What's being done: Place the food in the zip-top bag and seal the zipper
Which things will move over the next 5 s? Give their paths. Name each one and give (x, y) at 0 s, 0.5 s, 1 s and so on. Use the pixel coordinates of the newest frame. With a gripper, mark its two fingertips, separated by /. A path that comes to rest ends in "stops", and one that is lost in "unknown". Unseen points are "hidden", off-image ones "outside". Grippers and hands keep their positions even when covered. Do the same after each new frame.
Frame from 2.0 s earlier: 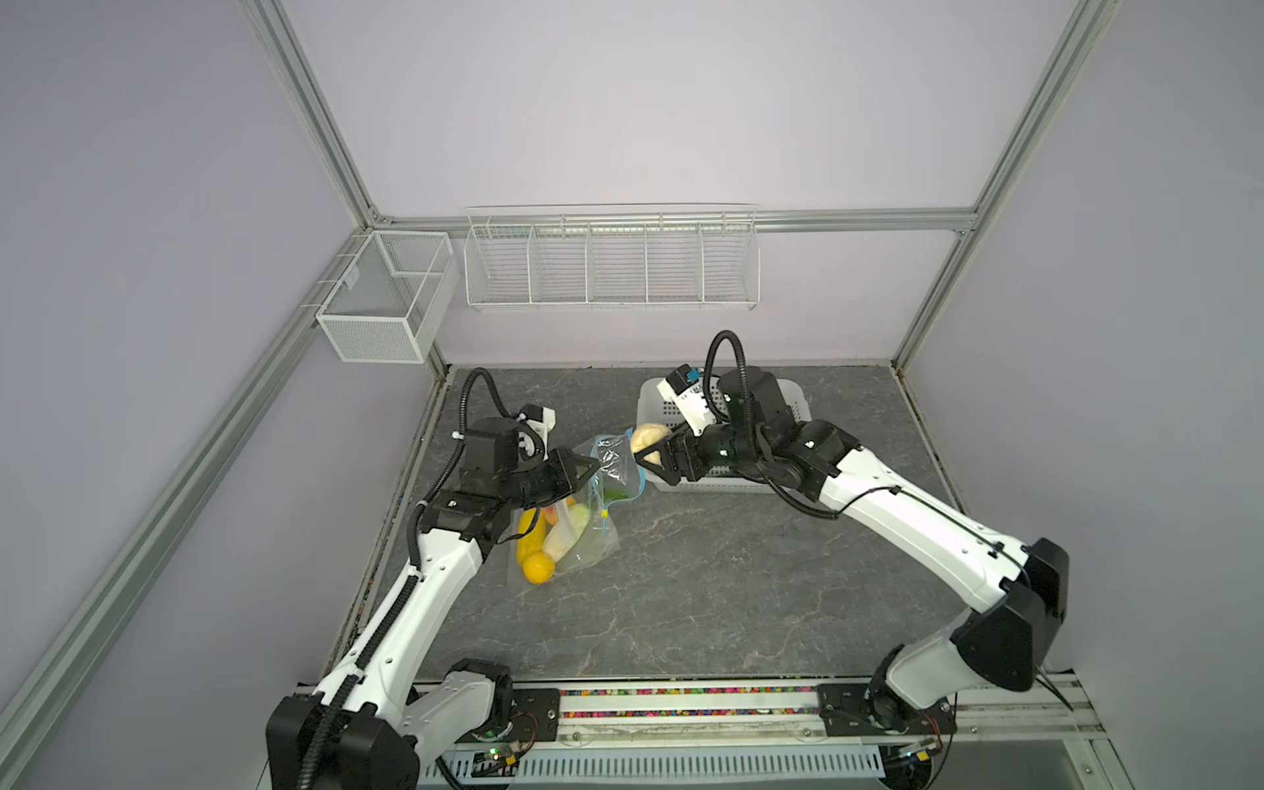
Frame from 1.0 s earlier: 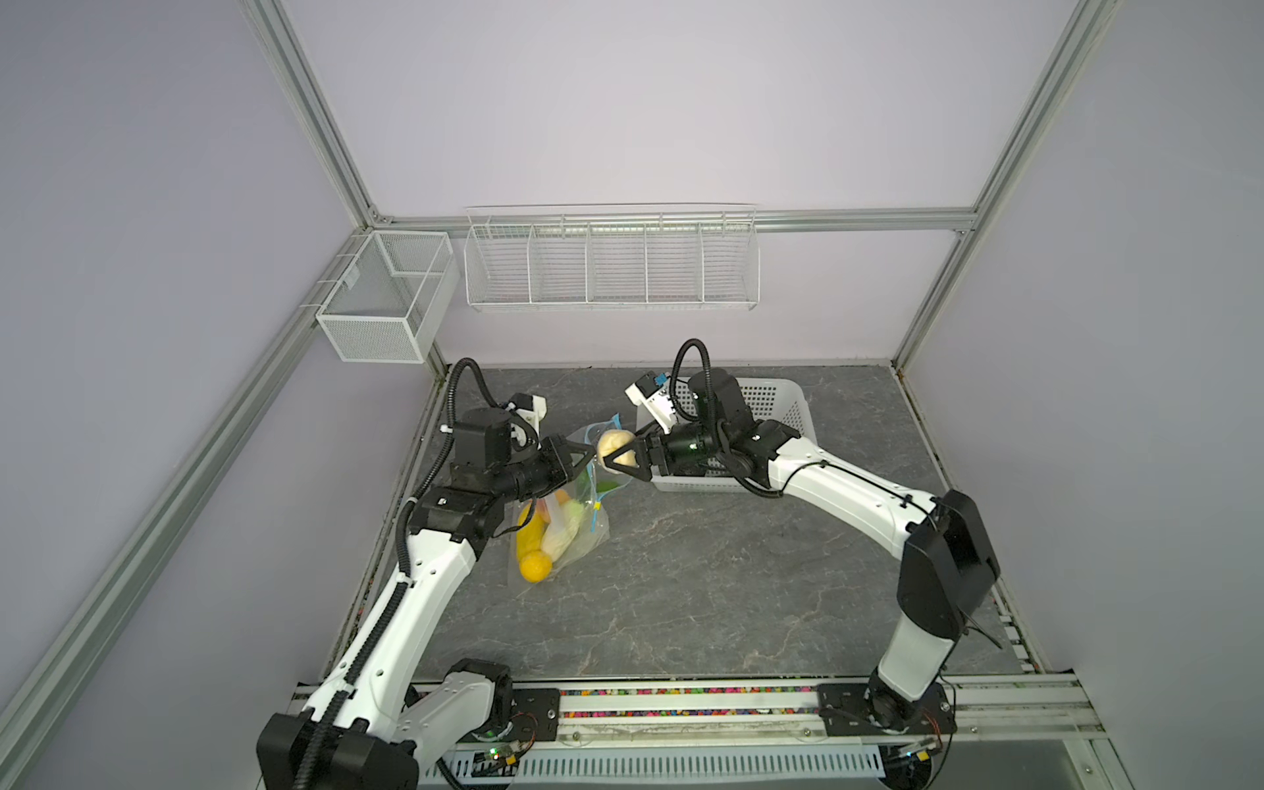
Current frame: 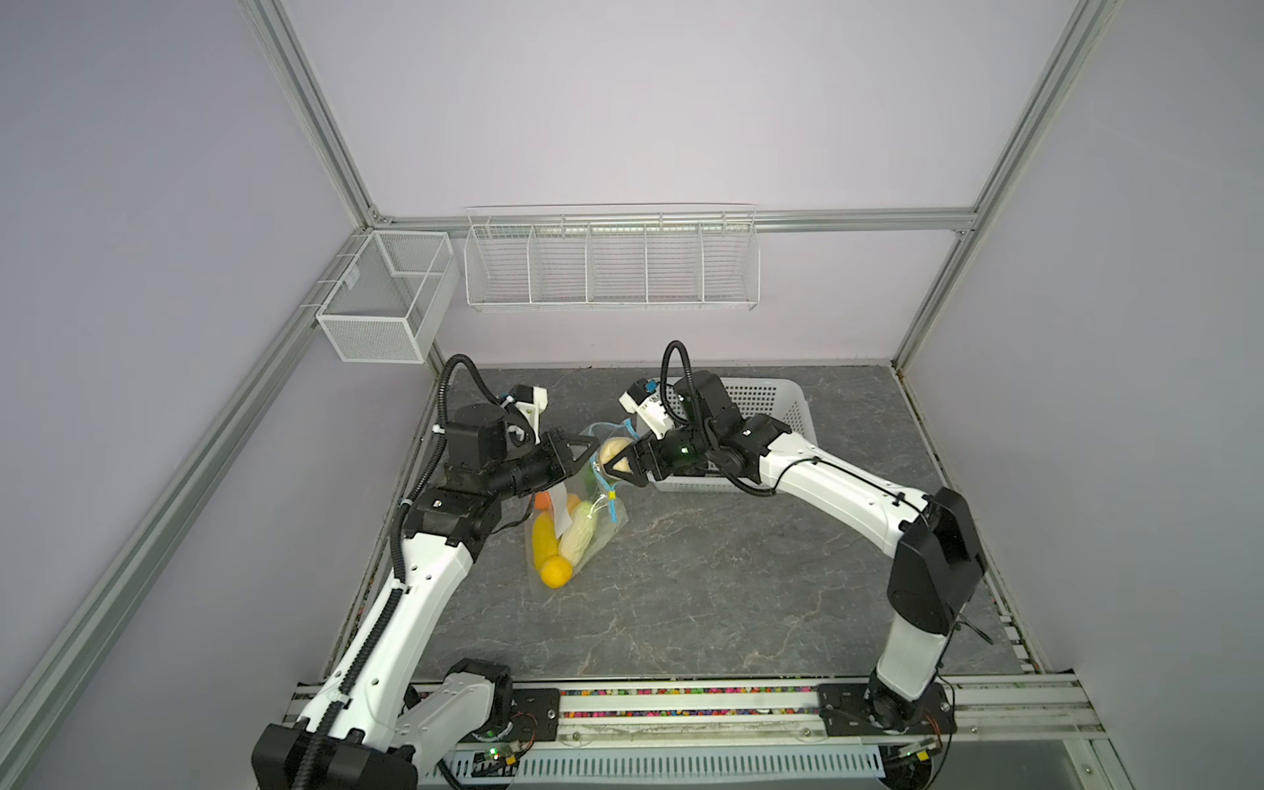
round beige potato: (616, 454) (604, 465) (591, 477) (579, 488) (549, 520) stops
robot's right gripper: (606, 469)/(630, 451) (605, 462)/(631, 440) (606, 463)/(631, 441) (605, 464)/(632, 441) (623, 457)/(651, 433) (681, 437)/(713, 428) (678, 452)/(712, 452) (677, 463)/(708, 464) (667, 456)/(695, 458) (661, 454)/(689, 456) (666, 464)/(688, 463)

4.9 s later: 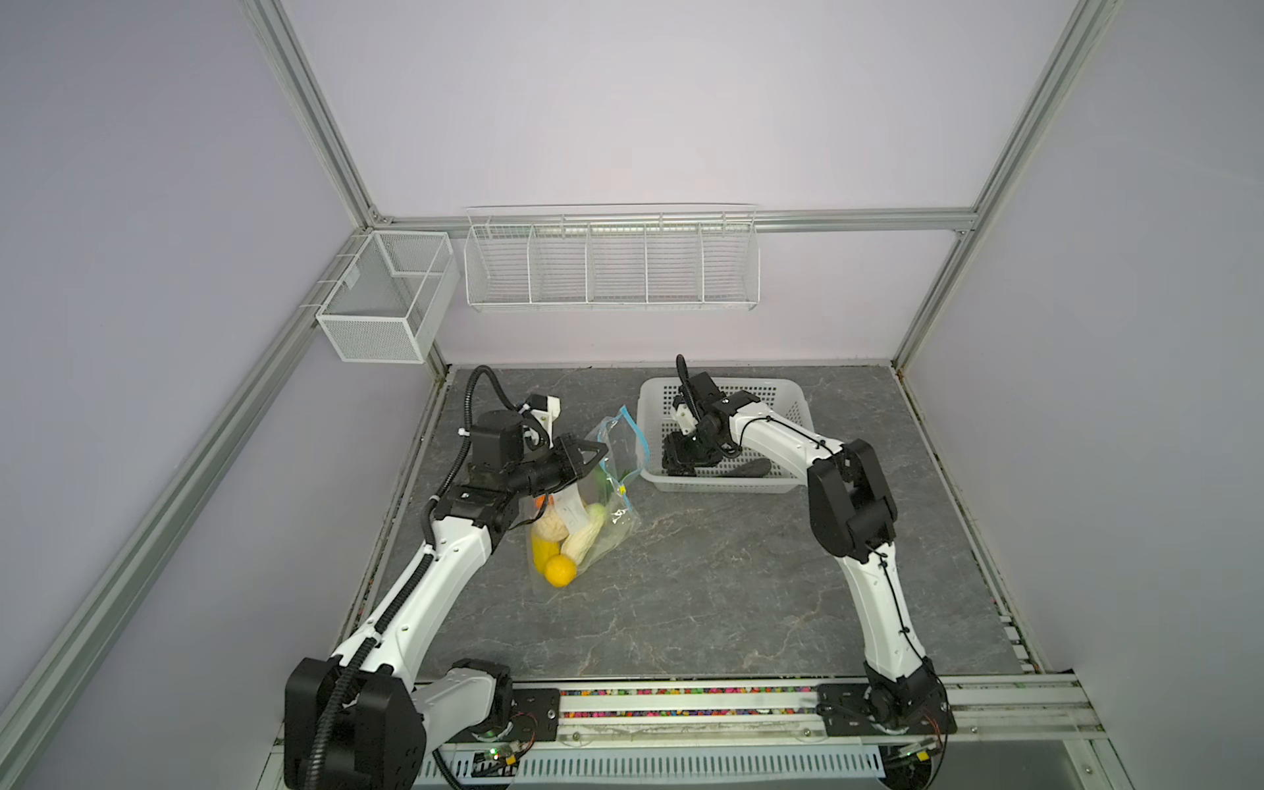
dark avocado: (679, 462) (681, 461) (687, 454) (691, 440) (678, 427) (646, 424) (623, 441) (603, 474) (583, 484) stops
robot's right gripper: (665, 465)/(688, 463) (668, 463)/(688, 461) (674, 454)/(692, 454) (680, 432)/(699, 433) (662, 415)/(679, 415) (625, 416)/(642, 413) (605, 423)/(622, 419) (605, 423)/(627, 419) (642, 440)/(663, 442) (628, 440)/(642, 441) (632, 447)/(633, 447)

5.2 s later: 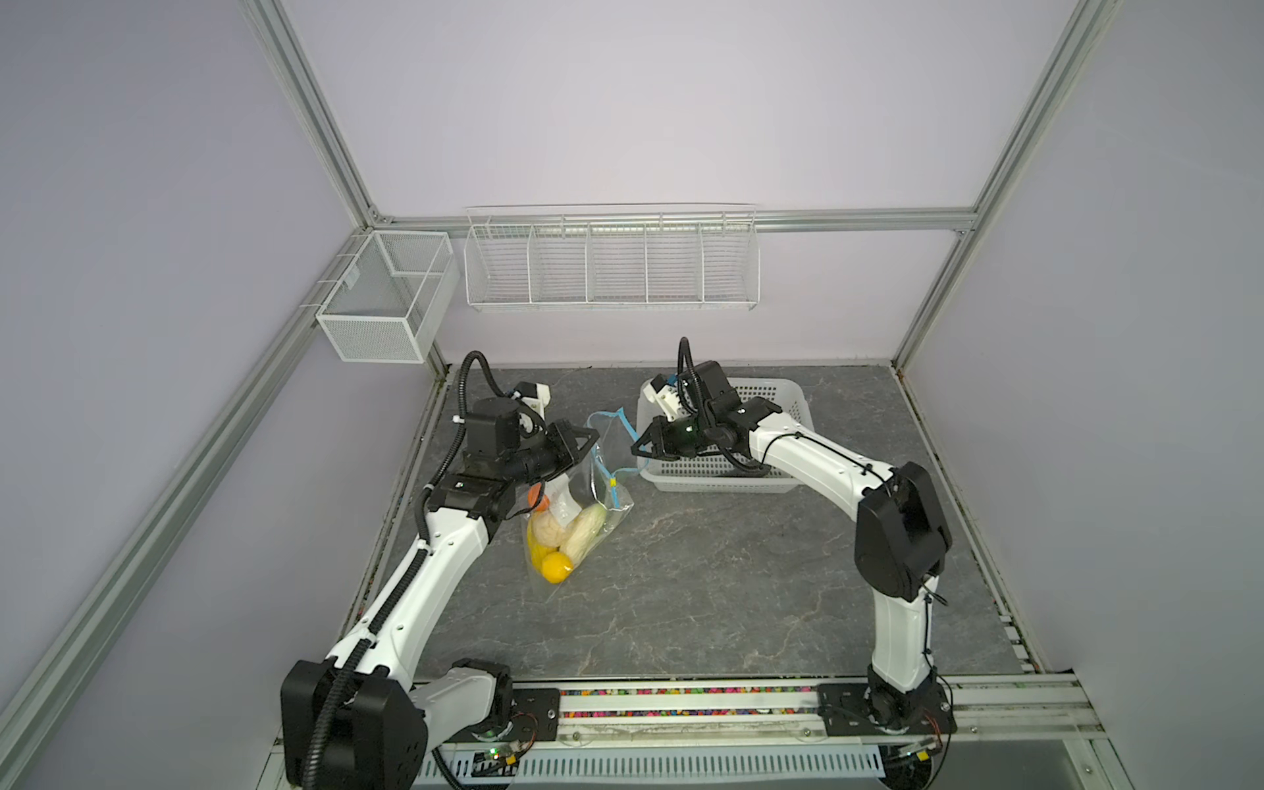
clear zip-top bag: (583, 496) (576, 453) (576, 446) (572, 449) (579, 455) (589, 456) stops
round beige potato: (549, 527) (549, 491) (558, 472) stops
dark avocado: (583, 486) (579, 456) (585, 437) (588, 437) (594, 440) (604, 446) stops
dark eggplant with green stem: (747, 470) (747, 470) (747, 470) (747, 470) (747, 470) (747, 470) (747, 470) (747, 470) (742, 469) (729, 468) (719, 466)
robot's left gripper: (596, 435)/(596, 435) (567, 392)/(567, 391) (565, 399)/(565, 399) (562, 400)/(563, 400) (574, 411)/(574, 411) (597, 421)/(597, 421) stops
robot's right gripper: (632, 451)/(633, 452) (615, 427)/(616, 427) (603, 425)/(605, 425) (590, 444)/(591, 444) (607, 456)/(611, 457) (639, 434)/(660, 436) (736, 439)/(765, 444) (751, 455)/(781, 464) (746, 463)/(773, 473) (731, 455)/(751, 464) (719, 438)/(736, 446)

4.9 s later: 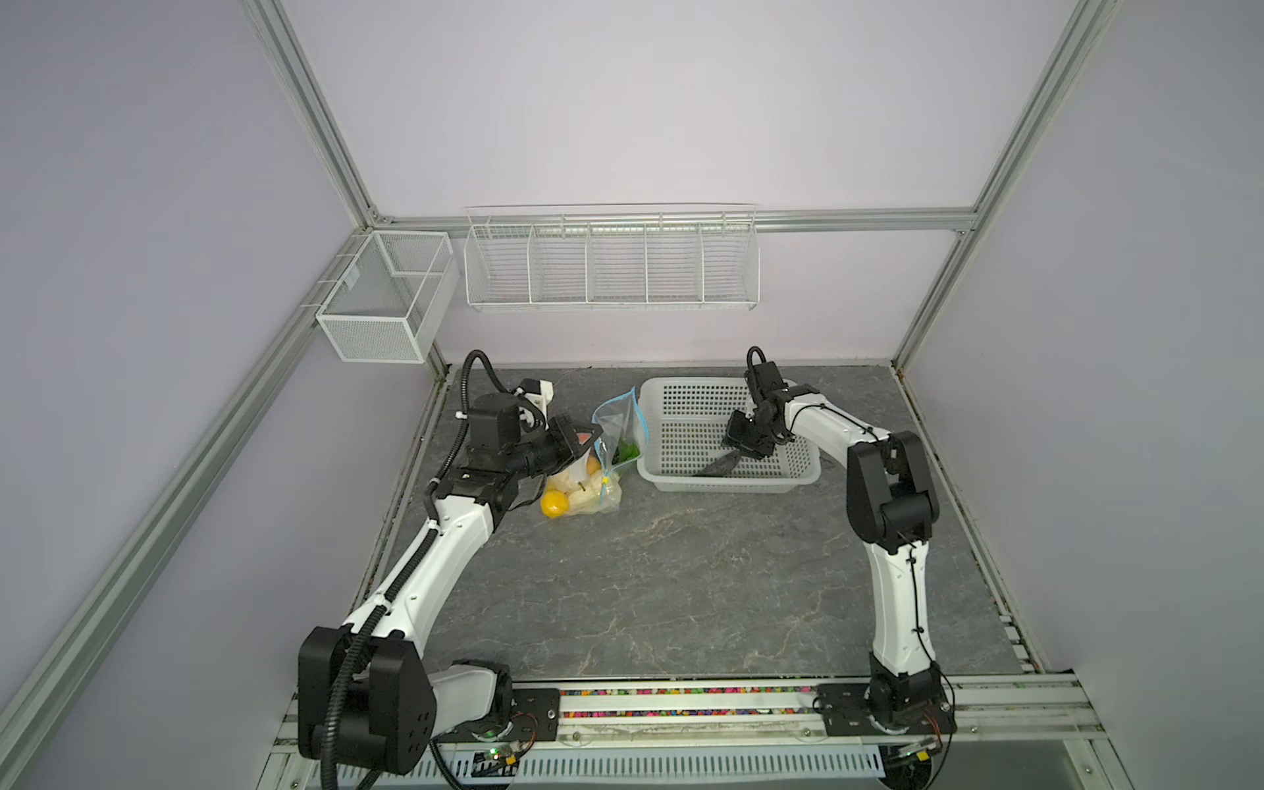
dark eggplant with green stem: (719, 466) (719, 466) (719, 466) (708, 462) (701, 459) (702, 455) (706, 446) (720, 431) (723, 408) (681, 386) (632, 403)
robot's right gripper: (723, 444)/(740, 452) (723, 426)/(745, 436) (719, 447)/(747, 458) (704, 450)/(728, 461) (704, 445)/(720, 453) (706, 439)/(719, 446) (714, 430)/(724, 436) (726, 410)/(735, 416) (752, 379)/(763, 385) (692, 346)/(705, 347) (621, 367)/(635, 363)

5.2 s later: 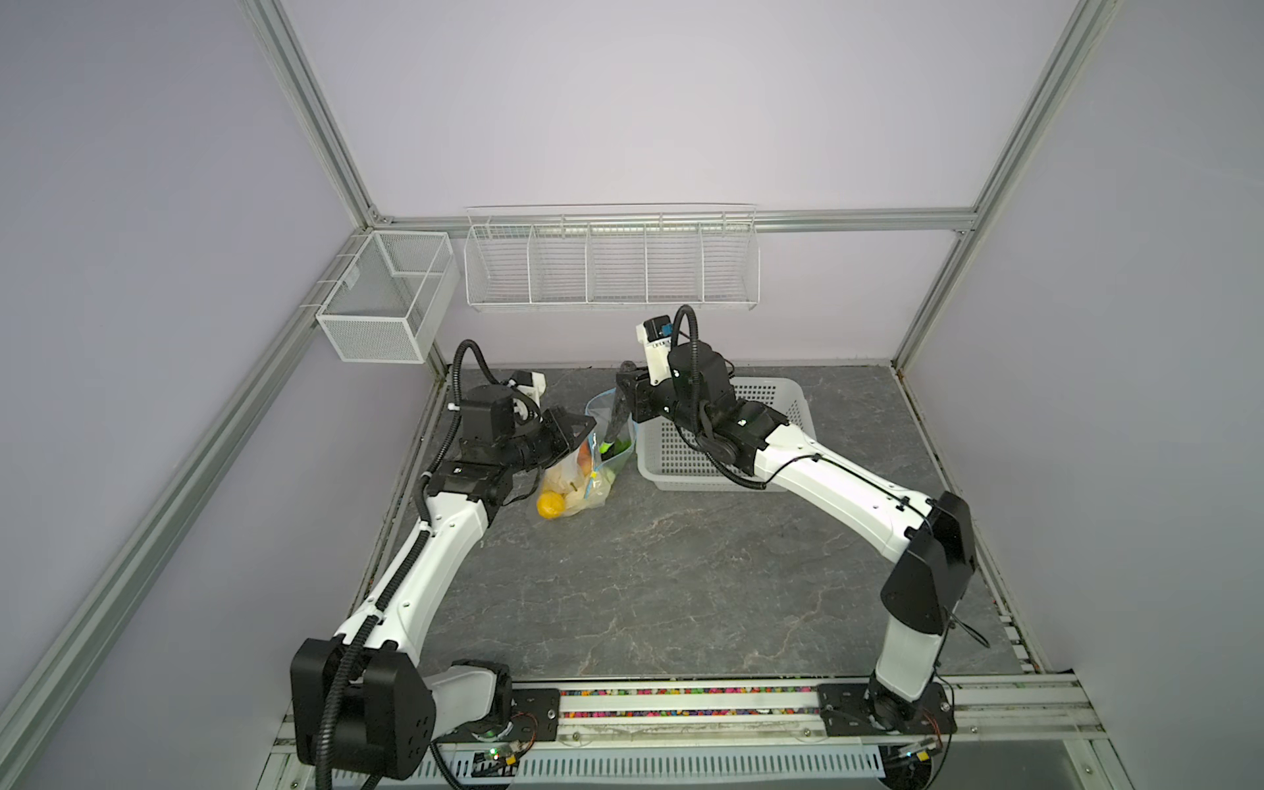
clear zip-top bag: (587, 456) (585, 458) (589, 454) (589, 453) (587, 454) (587, 456) (587, 458) (585, 466) (586, 475) stops
dark avocado: (606, 446) (606, 446) (606, 446) (605, 446) (602, 448) (602, 450) (604, 452) (602, 458) (605, 467) stops
dark eggplant with green stem: (618, 417) (608, 438) (600, 458) (600, 458) (600, 458) (600, 460) (600, 462) (598, 466) (600, 474) stops
white perforated plastic basket: (727, 433) (727, 433) (727, 433) (727, 433) (725, 425) (719, 397) stops
robot's left gripper: (593, 423)/(594, 422) (593, 421)/(594, 421) (593, 421)/(593, 421) (592, 419)/(592, 419) (591, 423)/(591, 423) (590, 427)/(590, 427) (590, 433)/(590, 433) (592, 434)/(592, 434) (591, 449)/(591, 449) stops
robot's right gripper: (617, 377)/(632, 372) (597, 399)/(622, 392) (649, 402)/(680, 392) (707, 510)/(738, 497) (700, 500)/(731, 486) (688, 462)/(721, 448) (680, 456)/(711, 438) (661, 450)/(673, 415) (662, 459)/(657, 410) (644, 431)/(639, 393) (631, 437)/(627, 421)

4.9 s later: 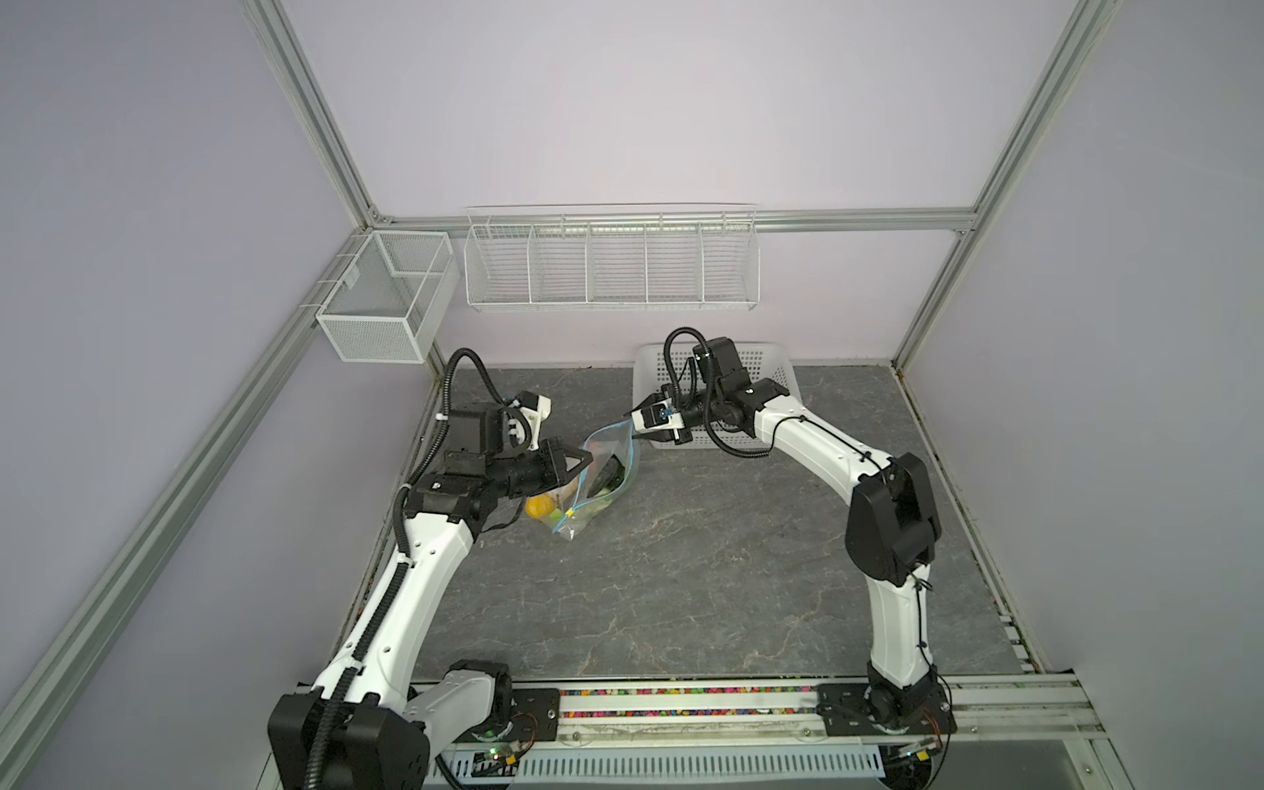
clear zip-top bag: (587, 482) (587, 486) (591, 475) (597, 462) (600, 457) (606, 466) (616, 480) (626, 494) (635, 493) stops
round beige potato: (561, 484) (561, 484) (569, 473) (573, 465) (573, 463) (580, 476) (593, 496) (606, 515) (610, 512) stops
dark avocado: (608, 472) (608, 478) (607, 468) (611, 457) (614, 453) (625, 471) (643, 499) (662, 527) stops
robot's left gripper: (590, 458)/(590, 458) (588, 461)/(590, 460) (544, 467)/(584, 458) (542, 485)/(581, 485) (551, 493)/(574, 496) (572, 487)/(574, 487) (551, 475)/(551, 475) (563, 462)/(563, 462) (588, 454)/(588, 454) stops
robot's right gripper: (631, 437)/(626, 417) (633, 437)/(633, 435) (642, 430)/(642, 428) (654, 410)/(654, 408) (659, 407)/(659, 405) (658, 408)/(658, 406) (668, 413)/(668, 411) (700, 434)/(700, 432) (701, 458)/(699, 429) (636, 462)/(629, 431) (605, 447)/(599, 419)

